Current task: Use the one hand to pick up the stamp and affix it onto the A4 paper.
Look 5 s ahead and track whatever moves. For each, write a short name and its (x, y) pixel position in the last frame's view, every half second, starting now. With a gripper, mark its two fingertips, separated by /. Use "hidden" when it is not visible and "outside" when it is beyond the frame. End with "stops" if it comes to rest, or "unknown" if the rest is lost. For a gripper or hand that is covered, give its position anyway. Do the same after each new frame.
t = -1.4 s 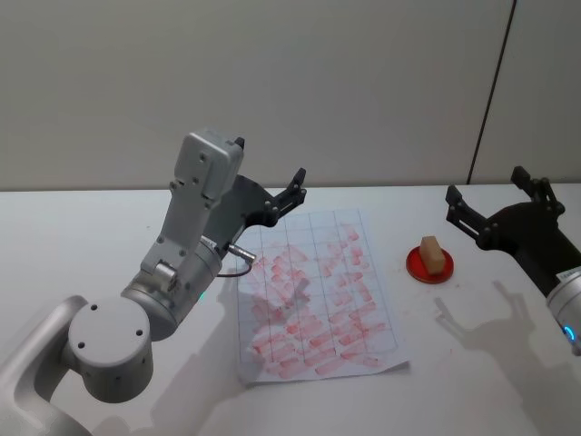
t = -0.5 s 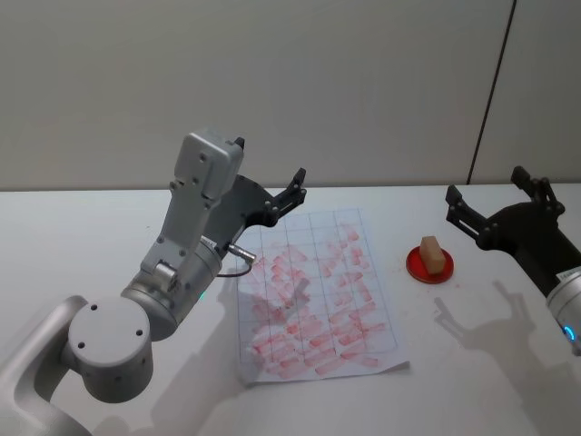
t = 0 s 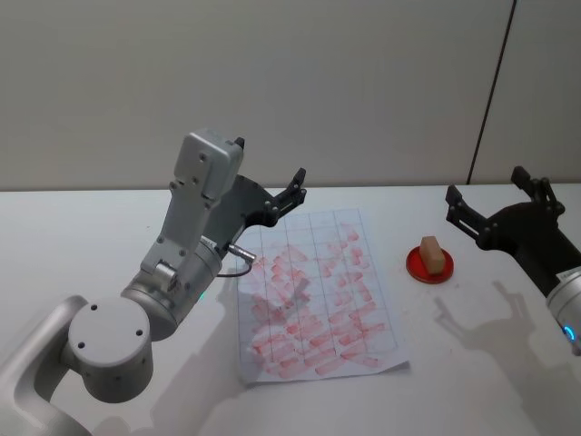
wooden stamp: (432, 254) (432, 254) (432, 254) (432, 254) (432, 254) (432, 254) (433, 254) (436, 255) (440, 256) (444, 222) (427, 194)
robot's right gripper: (451, 195)/(512, 176) (451, 187)/(511, 170) (442, 203)/(499, 189) (428, 228)/(484, 216) (417, 240)/(472, 230) (412, 246)/(456, 239) (422, 251)/(440, 248) (429, 257)/(441, 255) (433, 258)/(445, 256) (435, 218)/(448, 216) (415, 194)/(428, 192)

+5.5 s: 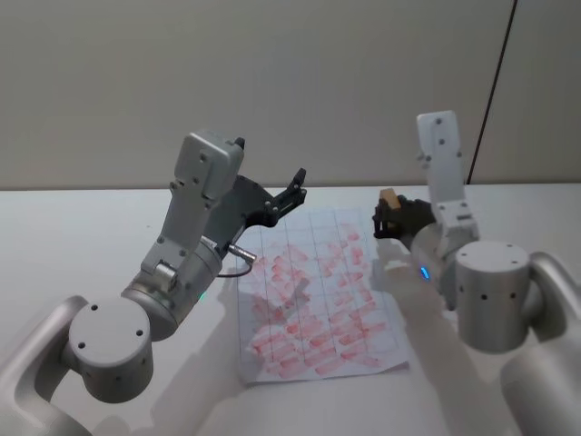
wooden stamp: (391, 205) (371, 218) (355, 229) (349, 236) (348, 238) (347, 239) (363, 216) (383, 186) (407, 186) (419, 217) (431, 241)
robot's right gripper: (382, 205)/(394, 203) (359, 215)/(371, 212) (346, 230)/(357, 228) (341, 239)/(352, 236) (339, 242)/(350, 239) (339, 244)/(350, 242) (341, 229)/(352, 227) (368, 176)/(380, 174) (400, 186)/(413, 184) (410, 221)/(423, 218) (422, 243)/(434, 241)

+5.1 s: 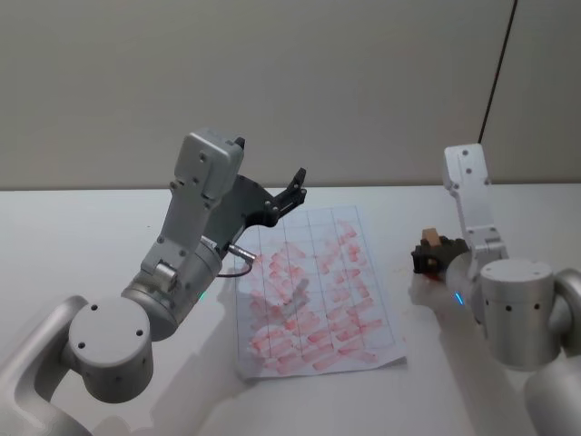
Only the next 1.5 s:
wooden stamp: (433, 245) (442, 253) stops
robot's right gripper: (425, 246)/(437, 243) (430, 248)/(448, 245) (418, 233)/(461, 226) (424, 200)/(481, 191)

